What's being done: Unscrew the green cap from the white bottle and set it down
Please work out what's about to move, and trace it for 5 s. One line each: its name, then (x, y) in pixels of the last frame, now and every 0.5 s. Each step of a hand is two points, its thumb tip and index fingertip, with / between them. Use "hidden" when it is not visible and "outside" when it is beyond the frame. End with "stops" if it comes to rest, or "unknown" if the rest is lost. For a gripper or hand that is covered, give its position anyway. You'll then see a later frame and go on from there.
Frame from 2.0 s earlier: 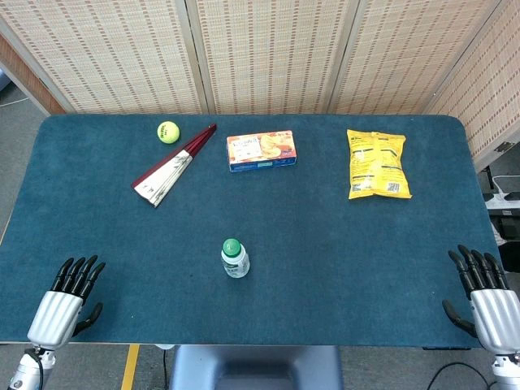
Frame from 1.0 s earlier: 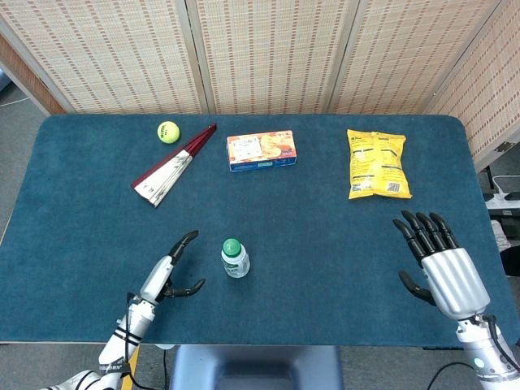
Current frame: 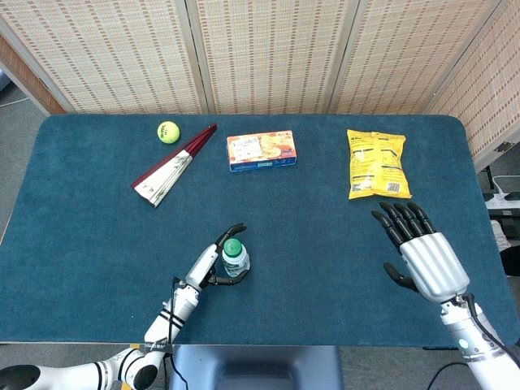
green bottle cap: (232, 247) (234, 247) (235, 245) (238, 241) (237, 242) (239, 244) (240, 245) (240, 248) (241, 255) hidden (242, 249)
left robot hand: (247, 271)/(246, 227) (247, 267)/(250, 247) (248, 265)/(250, 245) (250, 262)/(251, 242) (250, 264)/(250, 243) (250, 266)/(252, 244) (251, 266)/(252, 245) (252, 267)/(251, 246) stops
right robot hand: (385, 263)/(372, 212) (375, 263)/(359, 213) (343, 264)/(318, 219) (297, 266)/(272, 231) (281, 263)/(261, 230) (272, 266)/(254, 232) (265, 268)/(247, 233) (261, 271)/(242, 237) (257, 278)/(235, 243) (251, 286)/(227, 251) (263, 271)/(239, 233)

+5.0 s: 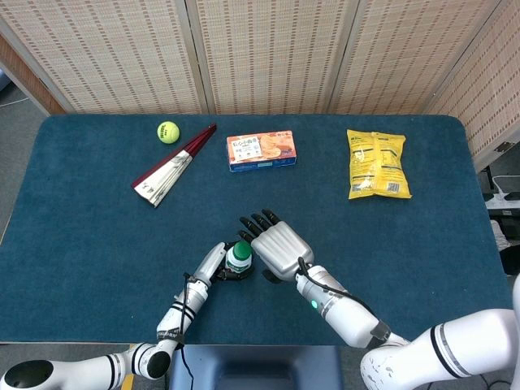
white bottle: (238, 261) (236, 261) (235, 260) (234, 260) (235, 261) (236, 261) (235, 261) (234, 260) (227, 257) (219, 260) (219, 261)
green bottle cap: (242, 249) (240, 246) (238, 242) (238, 242) (241, 245) (241, 246) (241, 246) hidden (280, 254) (289, 264) (289, 264)
left robot hand: (252, 268)/(250, 250) (249, 268)/(248, 249) (248, 267)/(247, 248) (248, 265)/(247, 248) (249, 267)/(248, 249) (249, 267)/(248, 249) (249, 268)/(247, 249) (246, 269)/(246, 249) (240, 266)/(235, 246) (230, 274)/(231, 244) (235, 269)/(231, 228)
right robot hand: (263, 271)/(239, 233) (265, 277)/(239, 239) (264, 280)/(239, 244) (266, 273)/(243, 239) (256, 261)/(234, 233) (252, 257)/(230, 230) (248, 257)/(227, 231) (245, 259)/(221, 237) (273, 253)/(258, 227) (309, 251)/(295, 226) (318, 248)/(302, 220)

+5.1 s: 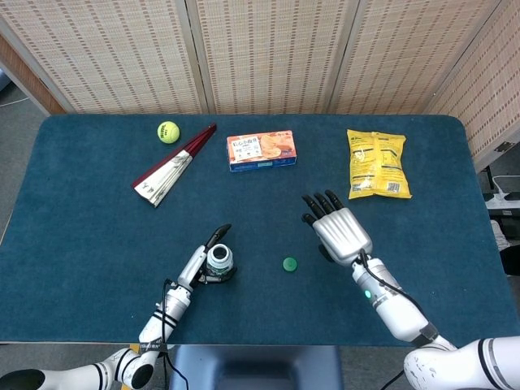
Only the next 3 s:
white bottle: (219, 262) (220, 265) (220, 263) (233, 251) (255, 232) (242, 247) (241, 248)
left robot hand: (236, 268)/(231, 225) (236, 271)/(232, 227) (236, 272)/(231, 232) (236, 270)/(232, 231) (238, 270)/(235, 232) (201, 253)/(199, 206) (115, 294)/(115, 249)
right robot hand: (320, 247)/(303, 219) (322, 246)/(305, 218) (325, 247)/(305, 214) (327, 248)/(306, 208) (331, 249)/(309, 205) (349, 253)/(326, 208) (427, 284)/(424, 236)

